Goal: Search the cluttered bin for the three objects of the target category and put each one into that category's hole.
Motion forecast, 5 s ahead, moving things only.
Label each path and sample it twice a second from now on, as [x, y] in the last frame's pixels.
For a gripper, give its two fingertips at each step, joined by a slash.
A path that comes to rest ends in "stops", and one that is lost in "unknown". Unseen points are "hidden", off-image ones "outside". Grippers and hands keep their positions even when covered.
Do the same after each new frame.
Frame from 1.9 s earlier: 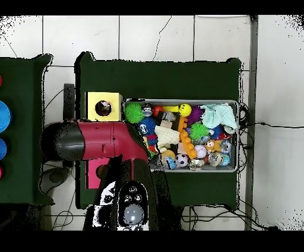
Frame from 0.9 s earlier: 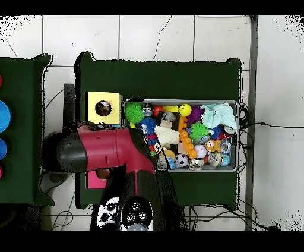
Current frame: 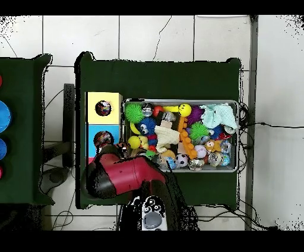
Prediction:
gripper: [112, 138]/[122, 138] [100, 149]/[110, 148] [102, 153]/[112, 151] [102, 152]/[112, 151] [106, 159]/[116, 158] [103, 158]/[113, 158] [101, 160]/[111, 159] [100, 160]/[110, 160] [98, 159]/[108, 159] [100, 148]/[111, 148] [100, 142]/[110, 142]

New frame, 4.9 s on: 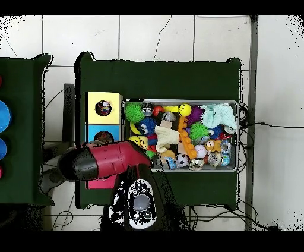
purple plastic cup: hidden hidden hidden hidden hidden hidden [15, 51] [60, 69] [67, 85] [68, 87] [68, 87]
gripper: [100, 144]/[110, 144] [97, 139]/[107, 139] [88, 140]/[98, 140] [91, 140]/[101, 140] [91, 140]/[101, 139] [90, 140]/[100, 139] [91, 140]/[101, 139] [92, 140]/[102, 140] [92, 140]/[102, 140] [103, 143]/[113, 143] [115, 149]/[126, 148]

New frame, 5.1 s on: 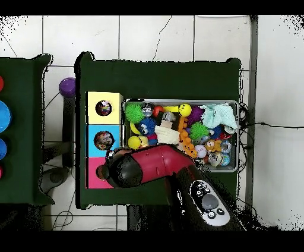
gripper: [117, 152]/[127, 151] [104, 165]/[114, 162] [101, 167]/[111, 164] [102, 161]/[112, 159] [98, 151]/[109, 150] [94, 150]/[104, 149] [100, 155]/[110, 154] [104, 155]/[114, 155] stops

